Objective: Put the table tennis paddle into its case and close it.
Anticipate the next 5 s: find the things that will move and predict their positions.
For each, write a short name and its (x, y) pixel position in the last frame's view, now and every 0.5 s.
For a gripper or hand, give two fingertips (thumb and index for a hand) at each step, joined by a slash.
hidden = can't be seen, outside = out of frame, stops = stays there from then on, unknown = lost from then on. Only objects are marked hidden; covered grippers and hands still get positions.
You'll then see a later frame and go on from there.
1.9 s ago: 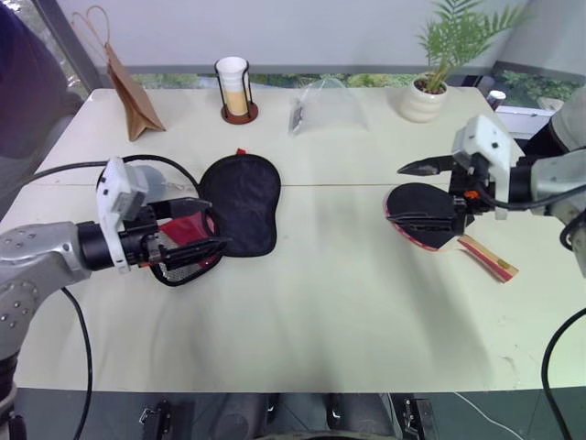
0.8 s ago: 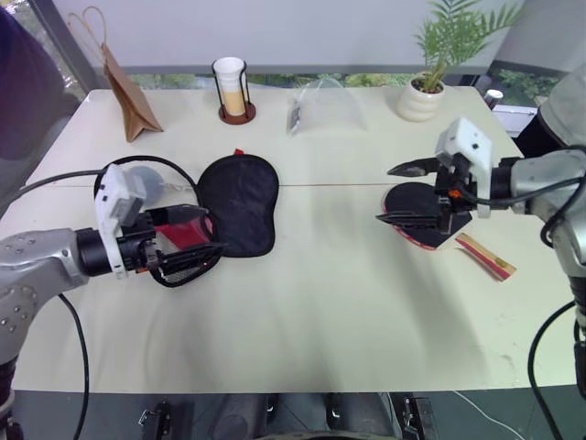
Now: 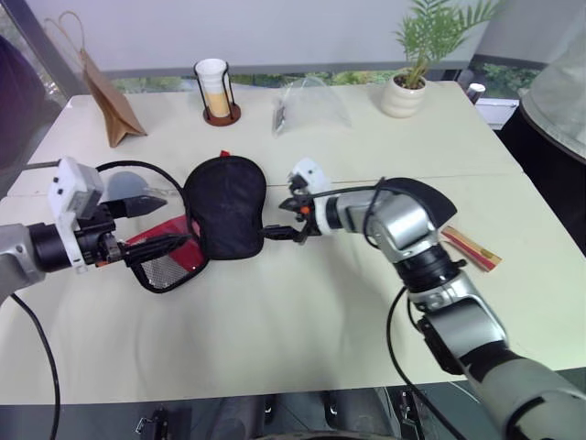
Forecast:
table tennis paddle: (423, 219) (414, 217) (407, 215) (413, 217) (418, 218) (420, 218) (421, 218) (423, 218) (423, 218) (422, 216) (375, 175)
black and red paddle case: (178, 218) (171, 222) (165, 224) (215, 225) (259, 230) (279, 234) (284, 233) stops
blue plush zipper charm: (125, 190) (116, 193) (109, 195) (157, 200) (198, 204) (215, 206) (218, 207) stops
left gripper: (168, 202)/(190, 236) (169, 206)/(193, 241) (168, 209)/(193, 244) (178, 210)/(204, 245) (189, 211)/(214, 245) (197, 209)/(221, 244) (201, 208)/(225, 242) (205, 208)/(228, 242) (215, 207)/(236, 242) (219, 209)/(239, 244) (222, 208)/(242, 243)
right gripper: (278, 205)/(259, 232) (255, 213)/(245, 239) (240, 223)/(240, 231) (297, 224)/(297, 231) (344, 231)/(343, 238) (363, 233)/(362, 240) (373, 223)/(364, 235) (419, 210)/(398, 231) (460, 226)/(438, 247) (457, 232)/(443, 243) (405, 201)/(396, 209)

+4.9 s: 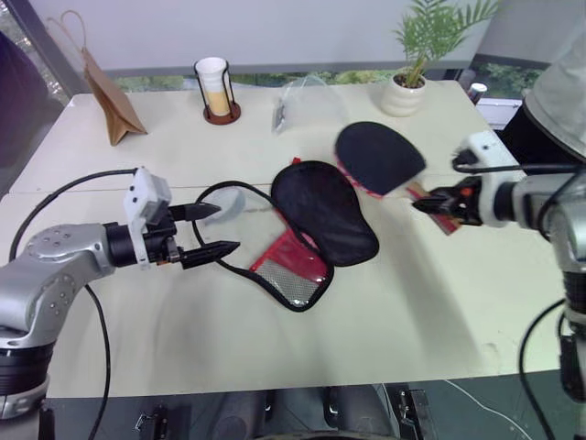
table tennis paddle: (389, 170) (320, 197) (316, 201) (317, 204) (320, 204) (322, 203) (322, 203) (320, 204) (319, 204) (320, 204) (323, 216)
black and red paddle case: (287, 231) (288, 231) (281, 232) (283, 232) (287, 231) (290, 229) (320, 215) (322, 214) (321, 214) (322, 211) (326, 223)
left gripper: (222, 208)/(242, 243) (225, 207)/(244, 242) (224, 209)/(244, 244) (188, 230)/(206, 265) (202, 228)/(220, 262) (229, 220)/(247, 253) (299, 186)/(312, 214) (306, 178)/(317, 208) (270, 183)/(283, 223) (252, 190)/(268, 231) (252, 187)/(270, 228)
right gripper: (420, 196)/(411, 204) (342, 220)/(337, 227) (341, 214)/(331, 232) (344, 199)/(325, 228) (355, 188)/(335, 220) (368, 177)/(350, 212) (396, 165)/(370, 199) (392, 187)/(367, 210) (361, 213)/(346, 228) (348, 218)/(342, 227) (350, 235)/(346, 240)

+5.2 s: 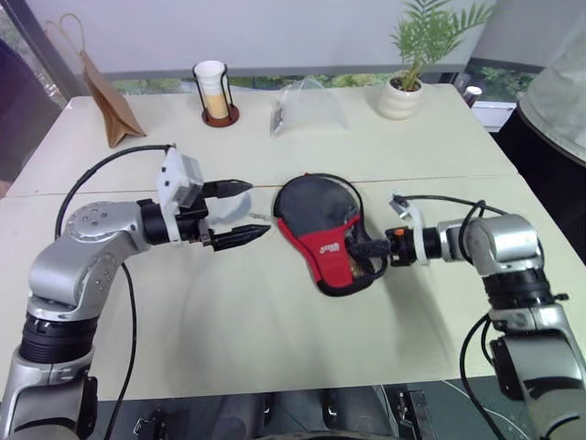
table tennis paddle: (325, 225) (333, 250) (333, 258) (334, 258) (335, 259) (329, 258) (328, 258) (334, 259) (334, 262) stops
black and red paddle case: (328, 232) (332, 260) (331, 270) (331, 271) (333, 272) (327, 271) (327, 271) (332, 272) (332, 276) stops
blue plush zipper charm: (228, 207) (242, 210) (244, 211) (245, 211) (247, 210) (242, 211) (251, 201) (278, 175) (349, 172) (398, 187) (406, 208)
left gripper: (254, 185)/(272, 226) (258, 192)/(275, 233) (260, 195)/(276, 236) (245, 198)/(261, 237) (231, 195)/(245, 233) (235, 198)/(247, 229) (250, 193)/(258, 214) (277, 172)/(280, 180) (347, 168)/(351, 176) (382, 178)/(386, 191) (357, 186)/(360, 211)
right gripper: (351, 246)/(347, 250) (353, 283)/(349, 287) (348, 299)/(343, 303) (412, 254)/(386, 267) (321, 218)/(309, 258) (309, 227)/(297, 262) (309, 233)/(296, 266) (321, 240)/(306, 270) (321, 246)/(304, 275) (329, 240)/(311, 269) (363, 213)/(341, 243)
human hand: (9, 186)/(3, 196) (11, 189)/(3, 199) (13, 185)/(4, 197) (12, 184)/(4, 195) (13, 182)/(4, 194) (8, 188)/(2, 196) (11, 187)/(3, 196) (21, 181)/(7, 194) stops

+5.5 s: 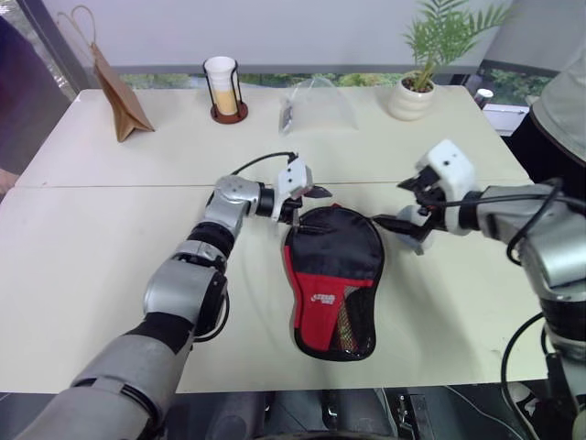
table tennis paddle: (337, 265) (335, 264) (335, 264) (338, 265) (341, 267) (345, 269) stops
black and red paddle case: (334, 280) (332, 279) (332, 279) (335, 280) (338, 282) (342, 284) stops
blue plush zipper charm: (413, 228) (410, 226) (407, 233) (415, 241) (427, 250) (440, 265) (428, 313) (433, 339) (425, 354) (428, 373) (433, 394)
left gripper: (332, 194)/(333, 230) (336, 231)/(339, 262) (336, 237)/(337, 272) (338, 238)/(339, 274) (341, 239)/(341, 275) (344, 239)/(342, 277) stops
right gripper: (397, 185)/(371, 218) (426, 194)/(400, 223) (409, 218)/(389, 237) (413, 234)/(398, 248) (425, 246)/(415, 255) (439, 262)/(432, 268) (428, 313)/(421, 321) (434, 340)/(429, 348) (430, 357)/(426, 367) (432, 376)/(428, 385) (437, 396)/(432, 405)
human hand: (17, 180)/(6, 192) (15, 182)/(5, 194) (17, 181)/(6, 195) (22, 180)/(9, 194) (26, 179)/(13, 192) (31, 177)/(18, 190) (32, 178)/(18, 191) (35, 178)/(20, 191) stops

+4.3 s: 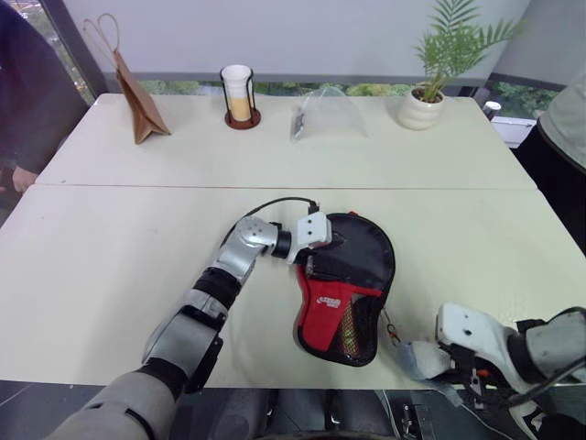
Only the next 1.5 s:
blue plush zipper charm: (426, 364) (431, 386) (425, 336) (425, 301)
left gripper: (347, 240)/(346, 279) (347, 240)/(346, 279) (340, 235)/(341, 273) (311, 201)/(318, 238)
right gripper: (430, 368)/(426, 377) (435, 388)/(430, 397) (442, 313)/(435, 346) (455, 212)/(443, 261)

